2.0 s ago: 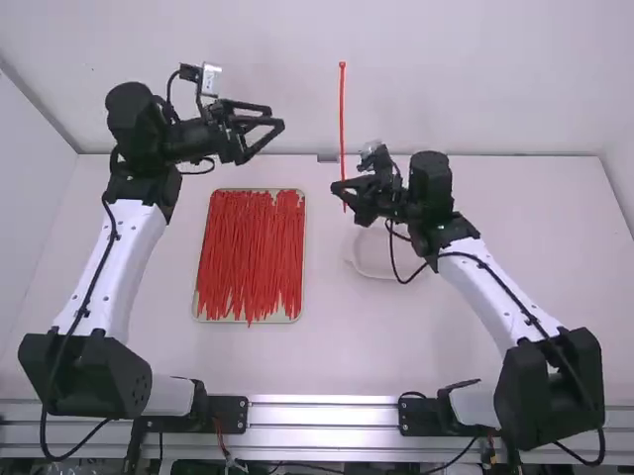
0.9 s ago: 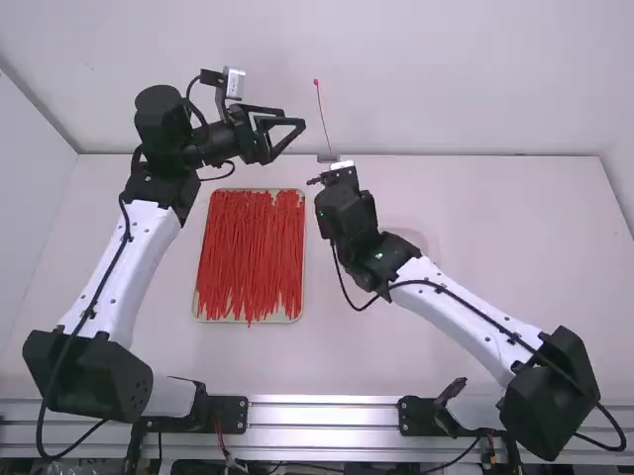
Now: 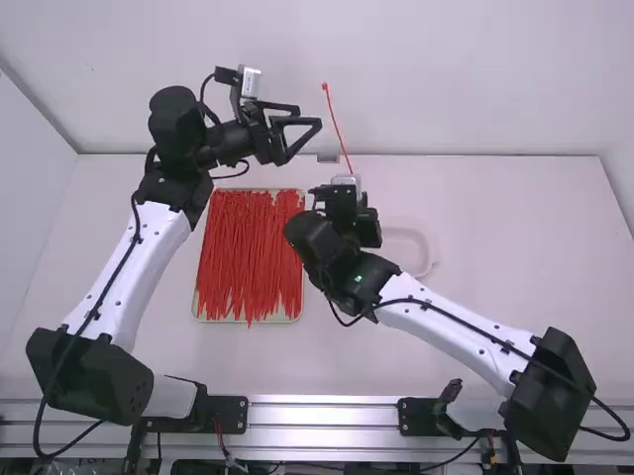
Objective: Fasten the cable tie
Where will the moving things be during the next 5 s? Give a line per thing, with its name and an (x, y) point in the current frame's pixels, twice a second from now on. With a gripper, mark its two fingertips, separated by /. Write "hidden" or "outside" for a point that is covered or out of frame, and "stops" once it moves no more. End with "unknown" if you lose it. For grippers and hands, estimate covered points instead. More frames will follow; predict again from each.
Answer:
red cable tie: (346, 153) (338, 162) (337, 163) (329, 162) (315, 159) (308, 167) (302, 179) (298, 190) (305, 199) (312, 204) (317, 203)
robot's left gripper: (300, 110)/(320, 124) (317, 110)/(329, 119) (319, 109)/(325, 114) (321, 109)/(321, 109) (301, 104)/(301, 104) (280, 107)/(280, 107) (288, 123)/(288, 123) (293, 141)/(293, 141) (303, 152)/(303, 152) (315, 158)/(315, 158) (316, 157)/(316, 157)
robot's right gripper: (365, 194)/(365, 194) (359, 200)/(359, 200) (359, 201)/(359, 201) (359, 201)/(359, 201) (327, 208)/(363, 202) (289, 233)/(331, 204) (307, 243)/(343, 204) (337, 240)/(354, 198) (344, 242)/(340, 203) (324, 251)/(315, 216) (315, 231)/(315, 231)

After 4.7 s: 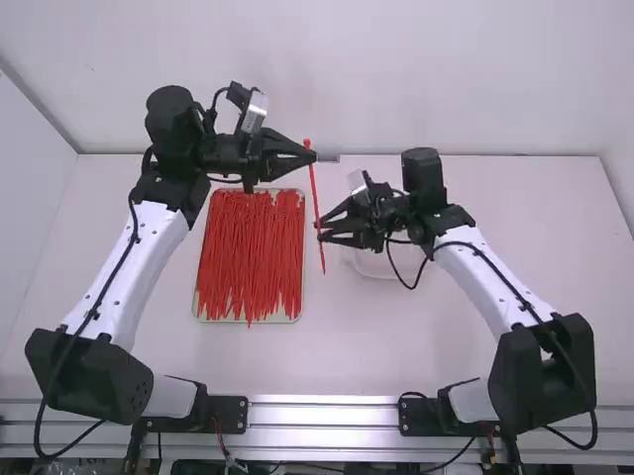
red cable tie: (315, 206) (319, 201) (322, 197) (324, 190) (324, 191) (326, 187) (327, 180) (324, 179) (315, 180) (317, 178) (314, 189)
robot's left gripper: (316, 157)/(316, 157) (316, 156)/(316, 156) (317, 137)/(315, 173) (315, 125)/(315, 159) (321, 129)/(322, 149) (323, 127)/(323, 156) (323, 128)/(321, 163) (323, 131)/(322, 149) (322, 129)/(322, 139) (322, 134)/(322, 134) (321, 138)/(321, 138)
robot's right gripper: (318, 237)/(315, 226) (311, 228)/(311, 228) (320, 219)/(320, 219) (322, 210)/(322, 210) (322, 204)/(322, 204) (322, 204)/(322, 204) (326, 202)/(326, 202) (322, 199)/(322, 199) (313, 201)/(313, 201) (316, 199)/(316, 199) (318, 220)/(318, 178)

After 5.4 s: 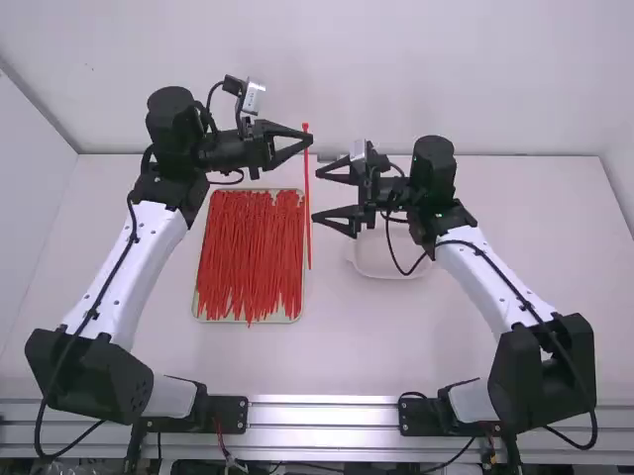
red cable tie: (307, 196) (297, 186) (301, 195) (304, 204) (308, 213) (310, 209) (311, 206) (312, 204) (312, 204) (312, 204) (314, 209)
robot's left gripper: (311, 138)/(311, 138) (296, 127)/(296, 127) (291, 126)/(291, 126) (294, 144)/(294, 144) (309, 153)/(309, 153) (309, 152)/(309, 152) (308, 151)/(308, 151) (307, 149)/(307, 149) (308, 149)/(308, 149) (308, 151)/(308, 151) (312, 153)/(312, 153)
robot's right gripper: (314, 216)/(317, 174) (316, 217)/(319, 169) (322, 241)/(315, 187) (329, 249)/(325, 209) (315, 257)/(310, 227) (315, 256)/(313, 239) (314, 251)/(313, 244) (314, 247)/(314, 247) stops

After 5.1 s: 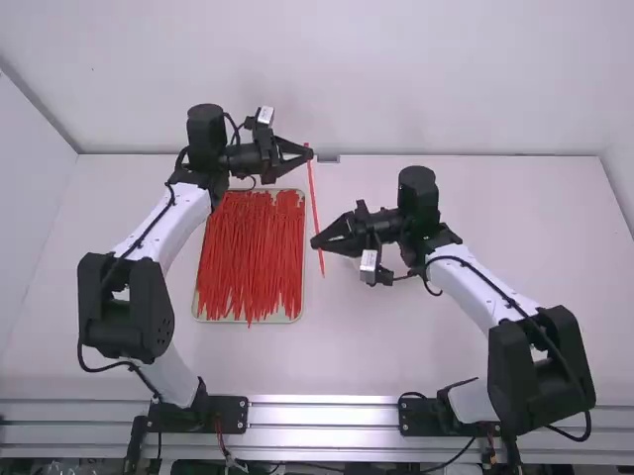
red cable tie: (315, 210) (314, 206) (314, 199) (314, 199) (315, 201) (315, 201) (315, 202) (314, 199) (308, 185) (302, 182) (298, 188)
robot's left gripper: (313, 153)/(313, 153) (313, 154)/(313, 154) (313, 157)/(313, 157) (313, 158)/(313, 158) (314, 160)/(314, 160) (314, 160)/(314, 160) (314, 160)/(314, 160) (315, 162)/(315, 162) (309, 149)/(309, 149) (305, 153)/(305, 153) (303, 174)/(303, 174)
robot's right gripper: (313, 244)/(313, 243) (312, 238)/(312, 238) (311, 229)/(311, 229) (311, 230)/(311, 230) (313, 237)/(313, 237) (313, 238)/(313, 238) (314, 239)/(313, 237) (307, 239)/(307, 239) (302, 208)/(302, 208) (295, 206)/(295, 206) (291, 199)/(291, 199)

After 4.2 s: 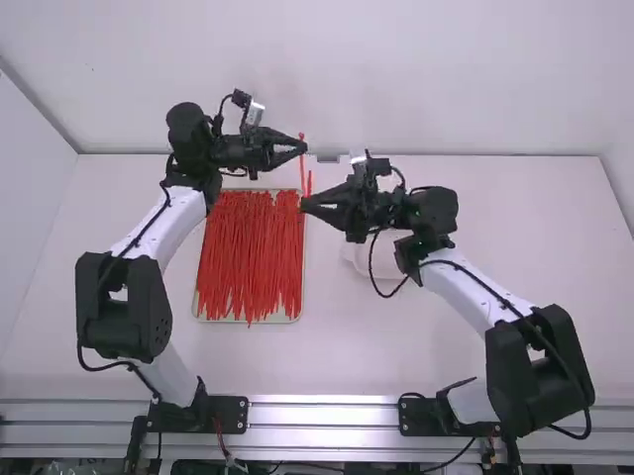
red cable tie: (305, 179) (301, 185) (296, 190) (291, 196) stops
robot's left gripper: (306, 146)/(306, 146) (305, 161)/(305, 161) (301, 175)/(301, 175) stops
robot's right gripper: (302, 204)/(302, 204) (296, 201)/(296, 201) (289, 199)/(289, 199) (284, 206)/(284, 206) (287, 201)/(287, 201) (284, 203)/(284, 203) (284, 202)/(284, 202) (282, 203)/(282, 203) (282, 202)/(282, 202) (284, 202)/(284, 202) (287, 199)/(287, 199)

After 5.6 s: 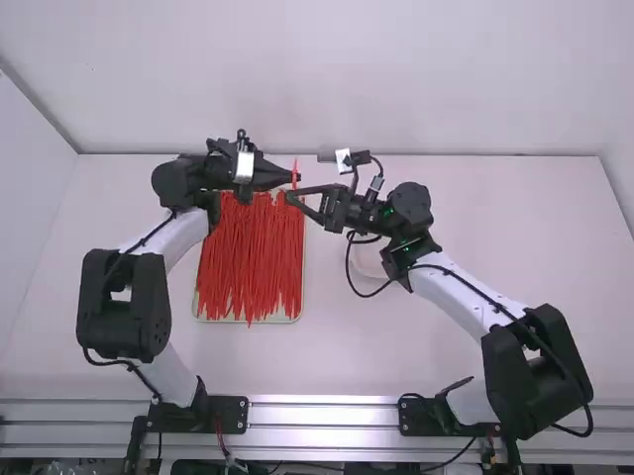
red cable tie: (294, 196) (297, 195) (300, 193) (306, 192) (307, 193) (305, 200) (309, 202) (313, 206) (317, 210) (322, 214) (325, 214)
robot's left gripper: (300, 178)/(300, 178) (305, 180)/(305, 180) (306, 183)/(306, 183) (310, 184)/(310, 184) (312, 187)/(312, 187) (309, 193)/(309, 193) (315, 196)/(315, 196) (318, 198)/(318, 198) (321, 213)/(321, 213) (321, 236)/(321, 236) (320, 244)/(320, 244)
robot's right gripper: (288, 193)/(288, 193) (291, 190)/(291, 190) (295, 189)/(295, 189) (304, 185)/(304, 185) (308, 187)/(308, 187) (318, 180)/(319, 178) (314, 179)/(315, 178) (314, 178)/(314, 178) (318, 180)/(318, 180) (330, 176)/(330, 176) (335, 175)/(335, 175)

